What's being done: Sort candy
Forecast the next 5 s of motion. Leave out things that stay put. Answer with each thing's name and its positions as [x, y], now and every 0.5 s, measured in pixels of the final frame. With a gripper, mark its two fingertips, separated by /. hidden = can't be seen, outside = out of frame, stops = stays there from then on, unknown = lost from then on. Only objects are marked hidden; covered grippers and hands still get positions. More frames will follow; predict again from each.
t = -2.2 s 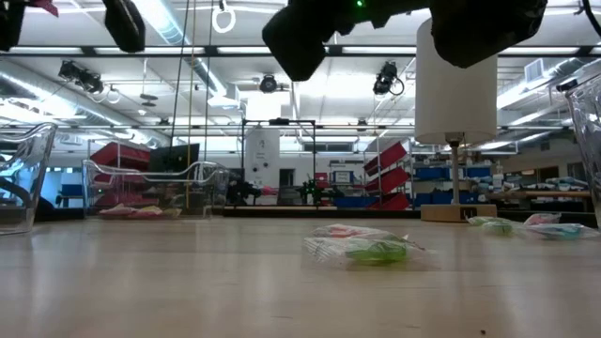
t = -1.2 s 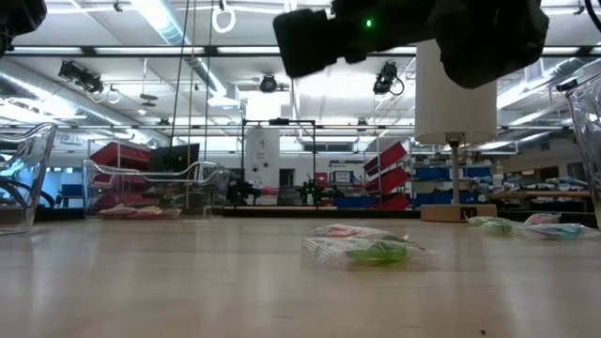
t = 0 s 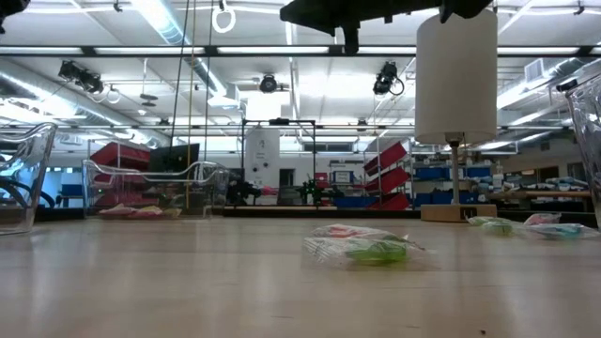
orange-pink wrapped candy: [349, 233] [349, 233] [349, 233] [349, 233] [348, 233] [339, 232] [325, 232] [325, 232] [325, 232] [322, 230] [307, 213]
robot's left gripper: outside outside outside outside [41, 2]/outside outside outside outside outside outside outside
robot's right gripper: [281, 15]/[281, 15] [280, 13]/[280, 13] [277, 18]/[279, 22] [342, 102]/[339, 107] [350, 202]/[351, 205] [359, 236]/[361, 241] [297, 185]/[303, 192] [330, 184]/[332, 189] [365, 196]/[362, 192] [357, 256]/[359, 250] [345, 237]/[346, 237]

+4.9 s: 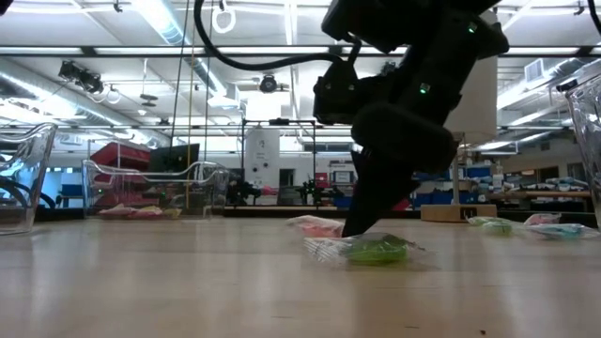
orange-pink wrapped candy: [318, 227] [264, 156] [212, 2] [203, 1] [201, 1] [202, 2] [202, 10] [180, 30] hidden hidden hidden
robot's left gripper: outside [112, 6]/outside [104, 19]/outside [148, 17]/outside [186, 8]/outside [188, 0]/outside outside [146, 11]/[146, 10] outside outside outside
robot's right gripper: [349, 242]/[350, 240] [292, 168]/[292, 168] [232, 12]/[232, 12] [224, 9]/[224, 9] [223, 11]/[223, 11] [223, 15]/[223, 15] [243, 25]/[248, 15] [261, 6]/outside [256, 42]/[263, 42] [250, 48]/[256, 49] [248, 46]/[255, 48]

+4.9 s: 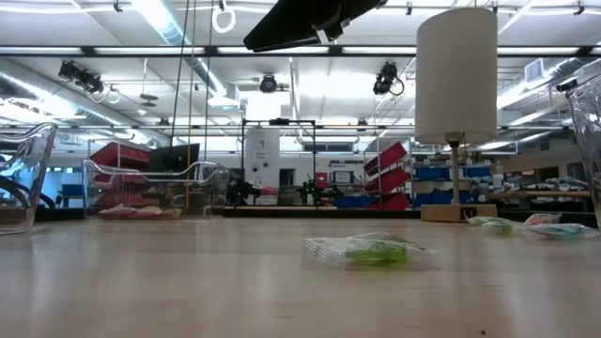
green wrapped candy: [366, 251] [366, 251] [366, 251] [366, 251] [365, 250] [359, 246] [333, 201] [224, 14] hidden hidden hidden
robot's left gripper: outside outside [72, 18]/[67, 1] [71, 27]/[67, 10] [75, 10]/outside [79, 5]/outside outside [120, 12]/outside outside outside outside
robot's right gripper: [248, 46]/[255, 48] [289, 86]/[283, 90] [345, 108]/[332, 121] [337, 150]/[324, 159] [349, 207]/[333, 205] [344, 265]/[330, 255] [320, 227]/[319, 227] outside outside outside outside

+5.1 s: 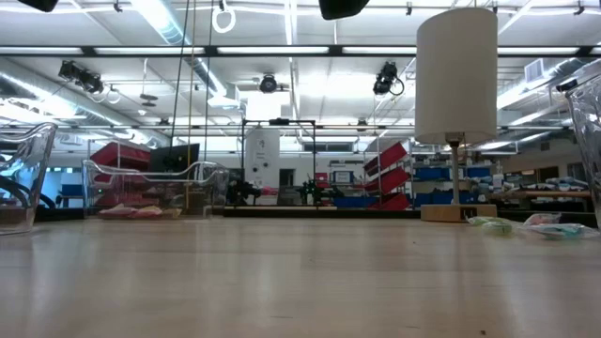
robot's right gripper: outside outside outside outside [272, 10]/[281, 5] [258, 15]/[264, 20] [270, 55]/[275, 58] [268, 52]/[273, 56] [285, 54]/[289, 57] [410, 84]/[415, 88] [460, 155]/[469, 155]

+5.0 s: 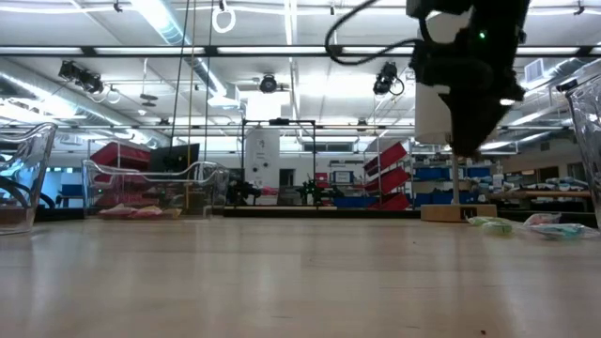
pale green wrapped candy: [500, 228] [500, 228] [500, 228] [491, 225] [466, 217] hidden hidden hidden hidden hidden hidden
robot's left gripper: outside outside outside outside outside [147, 1]/outside outside outside outside outside outside
robot's right gripper: [460, 155]/[469, 155] [486, 207]/[502, 207] [481, 225]/[502, 227] [482, 230]/[495, 231] [426, 200]/[429, 202] [319, 1]/[319, 1] outside outside outside outside outside

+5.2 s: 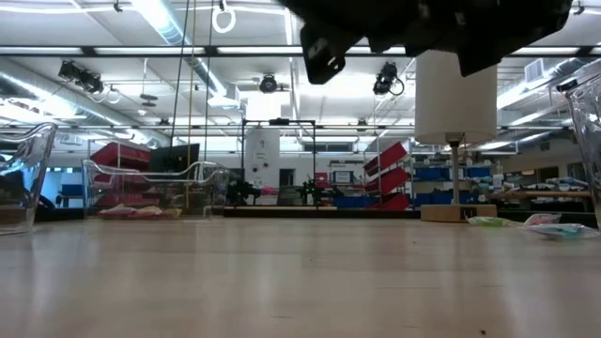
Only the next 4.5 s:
robot's right gripper: outside [255, 46]/[254, 60] [259, 64]/[258, 81] [258, 59]/[257, 76] [274, 82]/[275, 96] [423, 152]/[428, 158] [520, 198]/[527, 199] [540, 215]/[548, 216] [562, 219]/[570, 217] [569, 238]/[575, 237]

